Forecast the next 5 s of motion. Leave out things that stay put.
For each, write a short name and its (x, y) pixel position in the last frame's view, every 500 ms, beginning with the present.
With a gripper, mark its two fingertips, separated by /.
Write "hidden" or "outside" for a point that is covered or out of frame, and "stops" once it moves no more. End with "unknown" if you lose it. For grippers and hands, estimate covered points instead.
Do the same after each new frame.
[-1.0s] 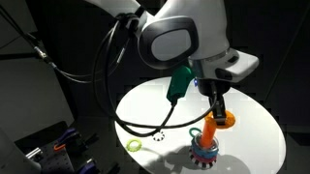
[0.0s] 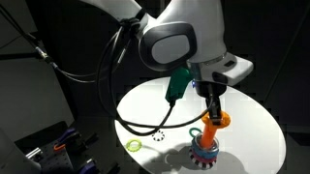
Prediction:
orange ring: (216, 119) (214, 121) (213, 122) (207, 139) stops
gripper: (217, 125)/(216, 123) (214, 127)/(213, 125) (214, 129)/(213, 126) (215, 135)/(213, 119) (209, 137)/(206, 116) (211, 138)/(207, 117) (216, 141)/(211, 119) (217, 140)/(212, 119) (217, 139)/(212, 118) (215, 137)/(210, 116) (216, 137)/(211, 117)

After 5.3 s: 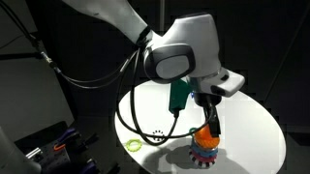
orange ring: (207, 138) (206, 134) (205, 129) (197, 115) (185, 108) (174, 104) (169, 103) (169, 104) stops
ring stacking toy with orange post: (205, 145) (204, 141) (203, 136) (195, 121) (183, 114) (173, 109) (168, 109) stops
gripper: (215, 137)/(211, 120) (214, 133)/(212, 123) (212, 123)/(209, 114) (203, 108)/(200, 101) (189, 100)/(186, 94) (178, 96)/(175, 91) (171, 96)/(168, 92) (174, 96)/(170, 91) (174, 93)/(167, 84) (165, 90)/(158, 81) (155, 87)/(148, 78)

